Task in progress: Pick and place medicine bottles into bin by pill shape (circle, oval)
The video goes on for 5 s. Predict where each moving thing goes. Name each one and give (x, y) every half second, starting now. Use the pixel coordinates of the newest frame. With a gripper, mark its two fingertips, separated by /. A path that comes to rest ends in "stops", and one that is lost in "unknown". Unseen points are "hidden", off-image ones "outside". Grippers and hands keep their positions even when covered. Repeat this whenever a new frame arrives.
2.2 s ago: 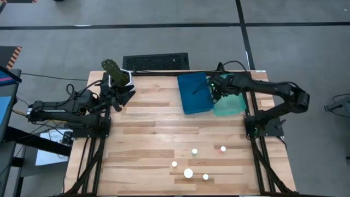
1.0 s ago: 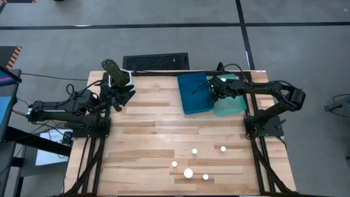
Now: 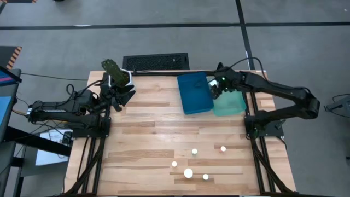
amber bottle with white cap: (188, 173) (188, 173) (188, 173) hidden hidden hidden hidden hidden (209, 120) (222, 98) hidden
robot's right gripper: (211, 88)/(217, 82) (197, 122)/(199, 113) (191, 164)/(188, 151) (190, 186)/(184, 170) (189, 181)/(186, 166) (189, 179)/(186, 168) (188, 178)/(187, 169) (196, 156)/(195, 147) (209, 119)/(211, 111) (221, 96)/(227, 91) (221, 91)/(227, 88)

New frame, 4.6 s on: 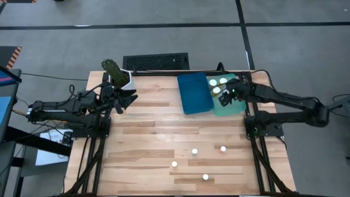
robot's right gripper: (222, 94)/(228, 89) (221, 92)/(227, 89) (222, 92)/(228, 90) (221, 93)/(228, 91) (219, 95)/(227, 92) (220, 93)/(228, 90) (214, 91)/(222, 85) (217, 132)/(220, 123) (222, 152)/(224, 141) stops

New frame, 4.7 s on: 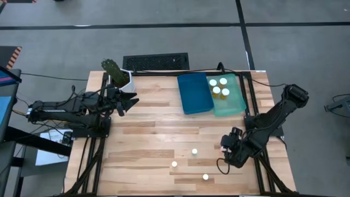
small pink bottle with white cap: (223, 149) (223, 149) (223, 149) (223, 149) (218, 138) (210, 110) (206, 98) hidden hidden hidden hidden
robot's right gripper: (223, 151)/(225, 140) (222, 153)/(224, 142) (222, 153)/(223, 144) (222, 151)/(223, 146) (219, 145)/(219, 140) (207, 106)/(209, 102) (206, 97)/(208, 93) (202, 100)/(204, 97) (202, 101)/(204, 98) (199, 102)/(203, 95) (196, 104)/(199, 95)

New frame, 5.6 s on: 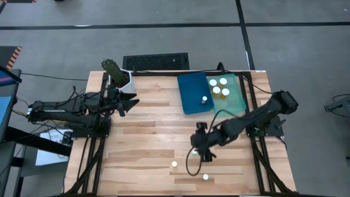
small green bottle with white cap: (195, 152) hidden hidden hidden hidden (195, 112) (198, 99) hidden hidden hidden hidden
robot's right gripper: (195, 150)/(194, 139) (193, 159)/(192, 148) (193, 158)/(192, 147) (194, 156)/(193, 148) (194, 154)/(193, 150) (194, 135)/(194, 130) (198, 93)/(200, 89) stops

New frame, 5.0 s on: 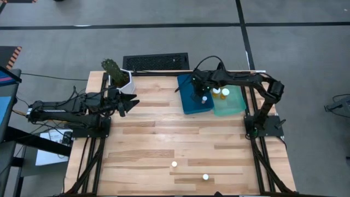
robot's right gripper: (197, 93)/(199, 90) (197, 95)/(200, 92) (197, 95)/(200, 93) (196, 95)/(200, 92) (196, 95)/(201, 90) (204, 98)/(210, 91) (207, 136)/(211, 127) (207, 170)/(205, 159) (204, 181)/(202, 170) stops

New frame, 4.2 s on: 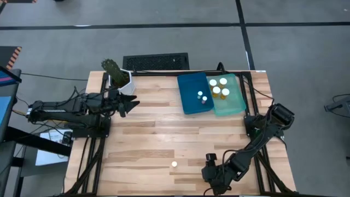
small pale bottle with white cap: hidden hidden hidden hidden hidden (201, 148) (194, 109) (188, 96) stops
robot's right gripper: (206, 182)/(203, 171) (206, 181)/(204, 171) (206, 181)/(204, 171) (206, 180)/(205, 173) (206, 179)/(205, 174) (203, 162)/(202, 157) (194, 107)/(195, 103) (188, 97)/(189, 94) (187, 92)/(188, 89) (186, 97)/(188, 93) (186, 97)/(188, 93)

